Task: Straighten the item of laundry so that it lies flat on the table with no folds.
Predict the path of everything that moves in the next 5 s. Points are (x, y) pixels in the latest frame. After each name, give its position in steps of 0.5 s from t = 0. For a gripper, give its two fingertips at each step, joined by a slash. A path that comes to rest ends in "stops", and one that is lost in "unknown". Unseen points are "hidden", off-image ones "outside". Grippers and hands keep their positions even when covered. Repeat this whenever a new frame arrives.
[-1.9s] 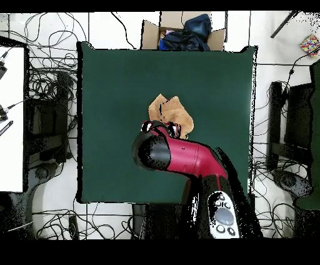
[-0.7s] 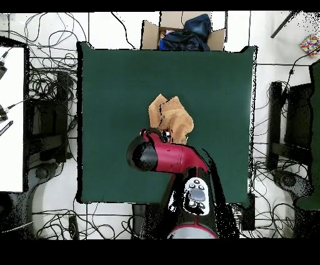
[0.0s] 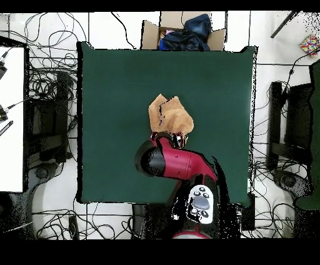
tan towel: (170, 123) (172, 125) (173, 126) (172, 127) (167, 128) (156, 137) (135, 153) (115, 160) (114, 155) (131, 149) (153, 146)
gripper: (168, 132)/(177, 132) (176, 137)/(185, 137) (175, 140)/(184, 140) (175, 139)/(175, 139) (169, 143)/(170, 143) (156, 152)/(156, 152) (131, 167)/(131, 166) (103, 168)/(103, 168) (102, 158)/(103, 158) (137, 146)/(137, 146) (171, 141)/(171, 141)

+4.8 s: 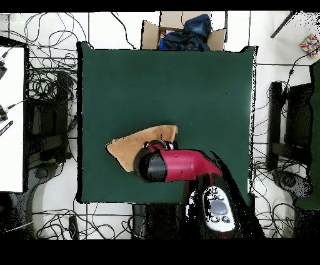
tan towel: (146, 148) (156, 146) (156, 147) (154, 148) stops
gripper: (158, 143)/(159, 143) (179, 141)/(179, 141) (175, 145)/(176, 145) (170, 147)/(173, 146) (156, 146)/(165, 145) (144, 139)/(153, 138) (142, 131)/(152, 131) (152, 136)/(160, 136) (159, 138)/(168, 139) (172, 140)/(180, 141) (170, 138)/(178, 139)

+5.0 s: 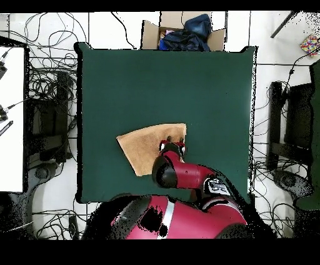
gripper: (170, 138)/(178, 139) (167, 135)/(175, 136) (169, 130)/(177, 131) (170, 122)/(179, 123) (160, 116)/(169, 116) (162, 116)/(171, 116) (165, 120)/(174, 120) (169, 127)/(178, 128) (172, 126)/(180, 126) (176, 125)/(177, 125) (178, 125)/(178, 125)

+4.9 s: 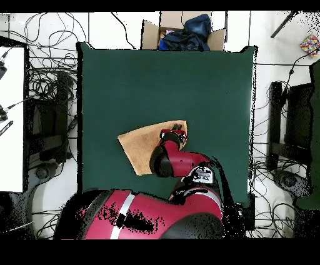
gripper: (177, 126)/(177, 126) (182, 124)/(182, 124) (189, 124)/(197, 125) (185, 125)/(194, 126) (180, 120)/(189, 120) (178, 112)/(187, 112) (180, 108)/(189, 107) (175, 112)/(184, 112) (172, 119)/(180, 118) (170, 116)/(179, 116) (171, 116)/(171, 116)

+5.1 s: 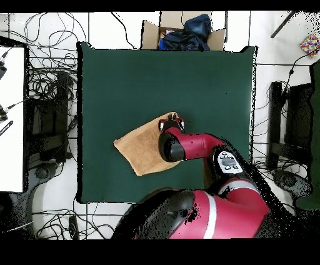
tan towel: (151, 145) (150, 146) (151, 140) (151, 129) (155, 127) (160, 129) (162, 131) (160, 132) (154, 138) (154, 146) (155, 147)
gripper: (170, 116)/(170, 116) (168, 117)/(168, 117) (168, 108)/(168, 108) (164, 94)/(164, 94) (177, 97)/(177, 97) (185, 110)/(185, 110) (186, 119)/(186, 119) (183, 120)/(183, 120) (177, 135)/(177, 135) (180, 153)/(180, 153) (182, 153)/(184, 153)

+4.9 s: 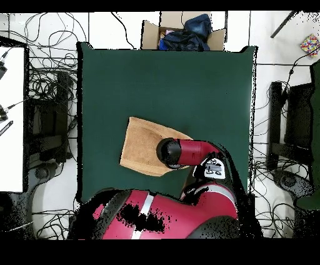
tan towel: (154, 147) (155, 146) (155, 146) (155, 146) (156, 146) (157, 146) (157, 145) (158, 144) (158, 144) (160, 140) (160, 139)
gripper: (181, 153)/(182, 153) (179, 152)/(188, 153) (170, 155)/(179, 156) (166, 131)/(175, 133) (165, 134)/(174, 136) (166, 138)/(174, 140) (170, 133)/(178, 135) (172, 127)/(180, 128) (172, 126)/(180, 128) (168, 105)/(176, 106) (159, 86)/(168, 87)

